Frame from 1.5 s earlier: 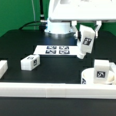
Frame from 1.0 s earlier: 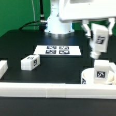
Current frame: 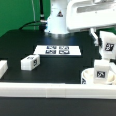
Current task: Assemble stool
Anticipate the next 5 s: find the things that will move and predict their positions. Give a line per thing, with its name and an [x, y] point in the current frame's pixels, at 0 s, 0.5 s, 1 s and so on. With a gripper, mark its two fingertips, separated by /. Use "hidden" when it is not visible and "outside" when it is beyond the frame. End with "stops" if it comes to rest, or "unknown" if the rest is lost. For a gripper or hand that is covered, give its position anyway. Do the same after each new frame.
white stool leg: [108, 48] [106, 50] [105, 52] [106, 53] [108, 54] [109, 55] [109, 57] [109, 59] [108, 61] stops
gripper: [101, 44]/[113, 43] [101, 45]/[113, 43] [98, 50]/[110, 48] [96, 50]/[108, 48] [105, 49]/outside [103, 52]/[115, 50] [103, 54]/[114, 52] [103, 56]/[115, 54] [102, 58]/[114, 56] [102, 59]/[113, 57] [102, 60]/[113, 58]

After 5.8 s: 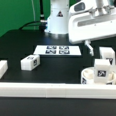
gripper: [96, 54]/outside [95, 48]/outside [96, 45]/outside [96, 44]/outside [100, 44]/[114, 38] [105, 46]/[109, 38] [112, 47]/[107, 40] [114, 49]/[106, 42] [113, 57]/[106, 48] [112, 56]/[108, 51] [111, 57]/[109, 52]

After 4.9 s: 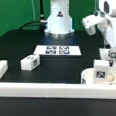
white stool leg: [108, 63] [109, 63] [109, 62] [109, 61] [109, 61] [109, 61] [109, 61] [108, 62] [112, 64] [112, 64] [112, 65]
white stool leg: [101, 72] [97, 71] [93, 68] [90, 65] [89, 64] [88, 63] [87, 63] [87, 64] [93, 70] [90, 69] [90, 69]
round white stool seat: [99, 79] [99, 78] [98, 76] [98, 74] [97, 73] [97, 72] [97, 73] [97, 74] [99, 79] stops
gripper: [112, 56]/[108, 51] [110, 57]/[111, 52] [109, 56]/[115, 52] [107, 56]/outside [105, 55]/outside [104, 54]/outside [103, 54]/[115, 53] [102, 53]/[115, 54] [109, 54]/outside [110, 54]/outside [106, 52]/outside

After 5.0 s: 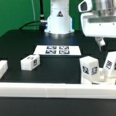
white stool leg: [112, 65] [112, 65] [112, 65] [112, 65] [112, 65] [112, 65] [112, 65] [112, 65] [112, 65] [109, 65] [109, 65]
white stool leg: [90, 69] [90, 69] [90, 69] [90, 69] [90, 69] [90, 69] [90, 69] [90, 69] [90, 69] [87, 69] [86, 68]
round white stool seat: [99, 78] [99, 78] [99, 78] [99, 78] [99, 78] [99, 78] [99, 78] [99, 78] [99, 78] [95, 77] [95, 77]
gripper: [106, 52]/outside [105, 47]/outside [105, 48]/outside [106, 50]/outside [110, 51]/outside [113, 52]/[115, 46] outside/[109, 49] outside/[108, 54] [114, 60]/[109, 56] [108, 60]/[107, 56] [105, 60]/[109, 56]

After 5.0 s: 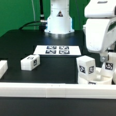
white stool leg: [109, 65] [110, 66] [111, 66] [112, 66] [111, 67] [110, 67] [109, 66] [108, 66] stops
white stool leg: [86, 68] [87, 68] [88, 67] [91, 69] [91, 69] [90, 69] [88, 66] [86, 66] stops
round white stool seat: [95, 77] [96, 77] [98, 77] [99, 79] [99, 79] [99, 78] [98, 77] stops
gripper: [105, 60]/[109, 56] [104, 60]/[112, 57] [104, 60]/[115, 58] [104, 59]/outside [105, 59]/outside [107, 58]/outside [108, 58]/outside [105, 56]/outside [104, 49]/outside [105, 49]/outside [104, 50]/outside

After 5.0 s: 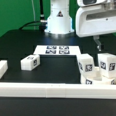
white stool leg: [107, 66] [107, 66] [107, 66] [107, 66] [107, 66] [107, 66] [107, 66] [106, 66] [104, 65] [104, 65] [106, 66]
white stool leg: [86, 66] [86, 66] [86, 66] [86, 66] [86, 66] [86, 66] [86, 65] [85, 64] [85, 62] [85, 61] [85, 62]
round white stool seat: [98, 77] [98, 77] [98, 77] [98, 77] [98, 77] [98, 77] [98, 77] [98, 76] [98, 75] stops
gripper: [104, 50]/outside [106, 50]/outside [108, 50]/outside [113, 53]/[112, 46] [115, 54]/[106, 47] [115, 59]/[101, 52] [111, 60]/[102, 55] [107, 60]/[102, 55] [101, 59]/[104, 54] [99, 59]/[105, 54] [99, 58]/[109, 55]

